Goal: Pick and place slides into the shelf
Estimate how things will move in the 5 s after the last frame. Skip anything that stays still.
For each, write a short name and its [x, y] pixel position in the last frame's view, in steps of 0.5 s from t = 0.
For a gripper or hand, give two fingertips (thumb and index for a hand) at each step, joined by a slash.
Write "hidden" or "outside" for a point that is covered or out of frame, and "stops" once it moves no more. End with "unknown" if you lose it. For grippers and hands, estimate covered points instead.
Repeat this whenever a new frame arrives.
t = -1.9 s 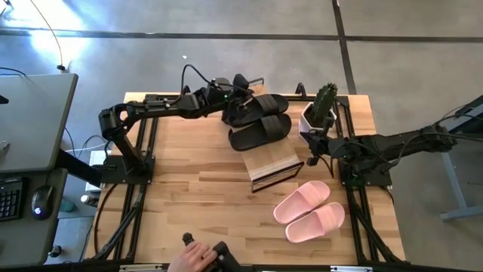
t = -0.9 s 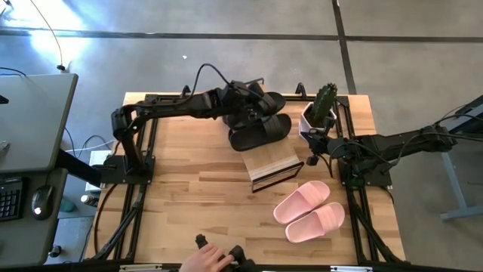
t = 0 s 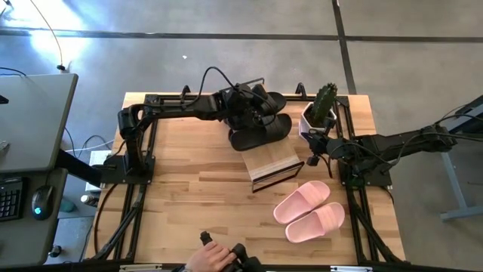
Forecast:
human hand: [227, 268]/[236, 255] [225, 269]/[234, 256] [222, 270]/[231, 259] [222, 270]/[231, 258] [224, 269]/[232, 255] [224, 268]/[232, 254] [224, 268]/[232, 253] [216, 269]/[223, 256] [208, 270]/[214, 258] outside outside
robot's left gripper: [261, 101]/[261, 102] [261, 100]/[261, 100] [258, 101]/[258, 101] [257, 104]/[257, 104] [260, 103]/[260, 103] [260, 103]/[260, 104] [259, 99]/[256, 102] [256, 96]/[254, 98] [246, 96]/[244, 99] [236, 105]/[235, 107] [228, 143]/[228, 143]
robot's right gripper: [302, 133]/[302, 133] [302, 134]/[302, 134] [303, 134]/[303, 134] [303, 134]/[303, 134] [303, 134]/[303, 134] [303, 134]/[303, 134] [303, 134]/[303, 134] [303, 134]/[303, 134] [303, 134]/[303, 134] [305, 135]/[305, 135] [321, 161]/[321, 161]

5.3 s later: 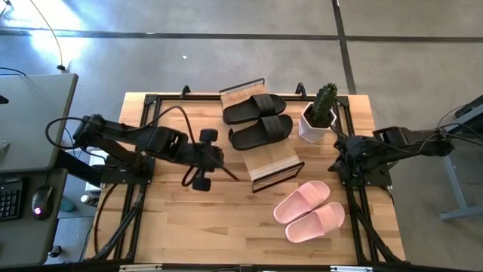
pink slide sandal: [302, 202] [302, 202] [302, 202] [302, 202] [301, 202] [299, 203] [298, 204] [297, 201] [296, 198] [293, 195] [287, 191]
robot's left gripper: [223, 163]/[223, 163] [220, 185]/[220, 185] stops
robot's right gripper: [329, 171]/[329, 171] [321, 182]/[323, 180] [318, 192]/[322, 190] [315, 192]/[319, 191] [313, 192]/[317, 191] [311, 196]/[315, 194] [311, 195]/[312, 194] [309, 194]/[309, 194] [308, 188]/[308, 188] [312, 192]/[312, 192] [313, 190]/[313, 190]

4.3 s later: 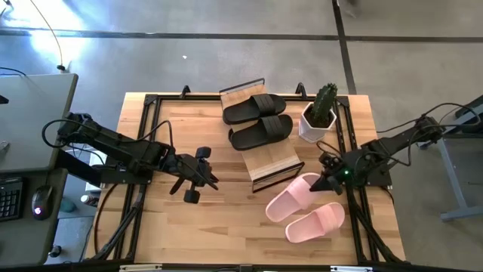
pink slide sandal: [295, 196] [289, 193] [282, 189] [270, 174] [263, 164] [259, 153] [256, 151] stops
robot's left gripper: [218, 181]/[218, 182] [218, 183]/[218, 184] [219, 177]/[219, 177] [218, 180]/[218, 180] [217, 166]/[217, 167] [218, 163]/[216, 166] [223, 173]/[220, 175] [221, 172]/[219, 175] [223, 173]/[221, 175] [226, 168]/[224, 171] [227, 165]/[226, 166]
robot's right gripper: [311, 190]/[311, 190] [313, 193]/[313, 193] [307, 180]/[307, 180] [294, 167]/[294, 167] [282, 152]/[282, 152] [277, 146]/[277, 146] [276, 144]/[276, 144] [273, 142]/[273, 142] stops

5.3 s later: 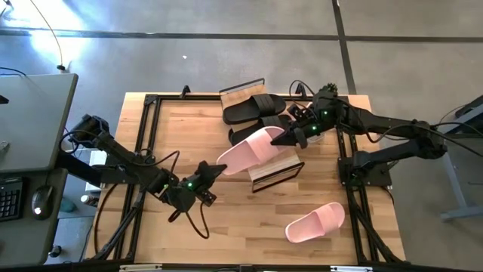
pink slide sandal: [253, 150] [251, 147] [244, 153] [228, 176] [214, 175] [205, 172] [219, 166] [234, 160] [249, 155] [259, 152] [262, 151]
robot's left gripper: [227, 166]/[226, 166] [226, 164]/[226, 165] [218, 173]/[218, 174] [197, 196]/[198, 197] [187, 196]/[187, 197] [183, 181]/[182, 182] [198, 178]/[197, 179] [212, 172]/[211, 173] [225, 165]/[224, 166] [236, 162]/[235, 163] [239, 157]/[238, 158]
robot's right gripper: [272, 144]/[272, 144] [274, 147]/[274, 145] [288, 138]/[287, 134] [297, 146]/[296, 141] stops

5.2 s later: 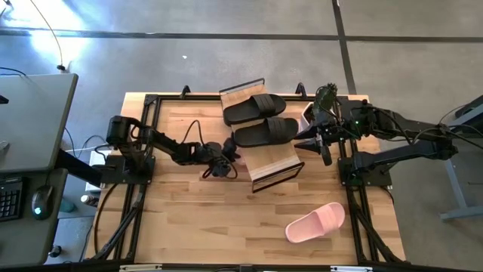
robot's left gripper: [239, 157]/[238, 158] [238, 153]/[235, 158] [236, 155]/[232, 160] [233, 152]/[228, 156] [227, 149]/[223, 155] [220, 153]/[220, 156] [228, 159]/[228, 159] [234, 159]/[234, 160] [233, 160]/[233, 160] [234, 161]/[234, 161] [227, 163]/[227, 163]
robot's right gripper: [295, 145]/[294, 139] [295, 146]/[294, 139] [296, 148]/[295, 142] [296, 151]/[295, 144] [298, 152]/[298, 146] [306, 154]/[306, 147] [308, 158]/[308, 151] [309, 159]/[309, 152] [309, 159]/[310, 152] [310, 159]/[310, 152] [321, 168]/[323, 164]

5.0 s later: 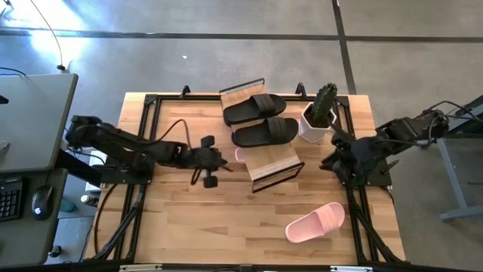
pink slide sandal: [315, 223] [315, 223] [315, 223] [315, 223] [315, 223] [314, 223] [308, 226] [306, 227] [305, 228] [304, 228] [301, 230]
robot's left gripper: [227, 163]/[227, 163] [212, 167]/[212, 167] [207, 167]/[207, 167] stops
robot's right gripper: [321, 168]/[323, 164] [322, 197]/[325, 195] [324, 216]/[327, 216] [328, 216]/[332, 215] [330, 212]/[335, 211] [329, 216]/[333, 214] [321, 217]/[325, 215] [324, 214]/[328, 212] [321, 217]/[325, 215] [318, 222]/[322, 220] [314, 224]/[317, 222]

